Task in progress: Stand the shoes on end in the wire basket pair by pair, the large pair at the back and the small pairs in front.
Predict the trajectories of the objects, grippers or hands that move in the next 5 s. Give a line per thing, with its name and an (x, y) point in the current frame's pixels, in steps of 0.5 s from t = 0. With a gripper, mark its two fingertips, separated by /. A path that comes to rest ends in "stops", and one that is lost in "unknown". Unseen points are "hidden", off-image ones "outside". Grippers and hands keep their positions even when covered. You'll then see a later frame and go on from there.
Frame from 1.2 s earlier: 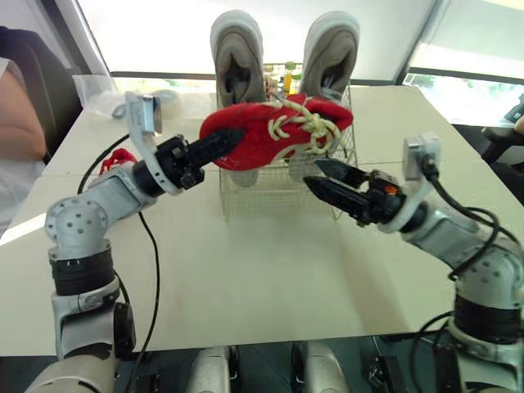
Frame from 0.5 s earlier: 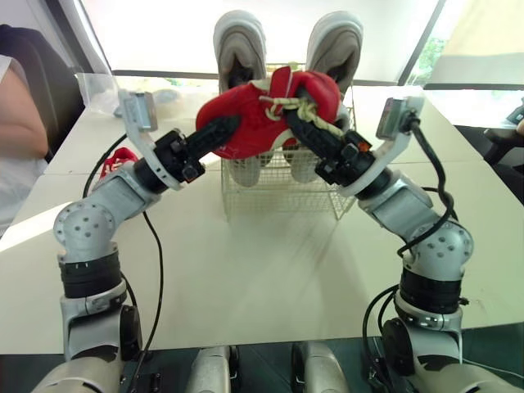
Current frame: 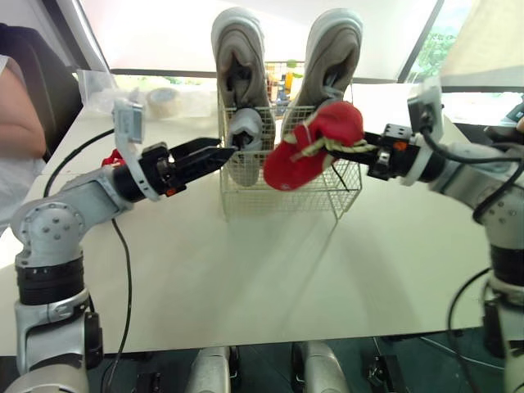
small red shoe with loose laces: (315, 146) (333, 170) stops
small red shoe: (115, 180) (115, 180) (115, 180) (115, 180) (116, 180) (121, 178) (139, 176) (170, 171) (171, 208) (169, 217) (169, 217)
left gripper: (236, 150)/(222, 141) (233, 158)/(219, 144) (219, 166)/(197, 153) (153, 160)/(141, 157) (103, 157)/(99, 163) (117, 170)/(113, 177) (135, 170)/(132, 178) (167, 164)/(163, 173) (174, 195)/(169, 201) (162, 172)/(159, 178) (174, 194)/(169, 201)
right gripper: (326, 151)/(336, 134) (341, 173)/(344, 148) (348, 186)/(368, 143) (348, 167)/(366, 115) (347, 152)/(364, 93) (342, 154)/(359, 95) (334, 157)/(352, 99) (323, 164)/(338, 109) (318, 166)/(333, 111) stops

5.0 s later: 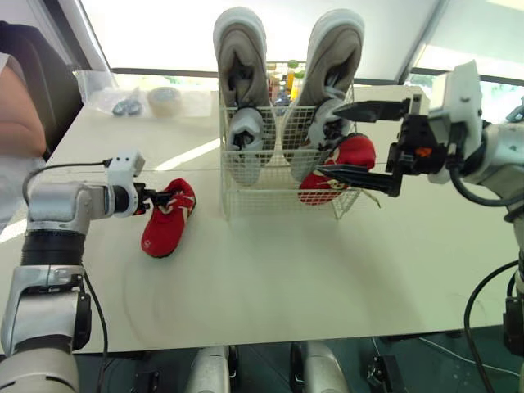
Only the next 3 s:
small red shoe: (169, 217) (169, 200) (218, 108) (257, 126) (264, 151) (258, 169) (247, 170)
left gripper: (174, 194)/(169, 201) (172, 176)/(168, 184) (207, 72)/(194, 77) (248, 100)/(234, 100) (260, 137)/(243, 127) (253, 165)/(226, 145) (236, 172)/(196, 153)

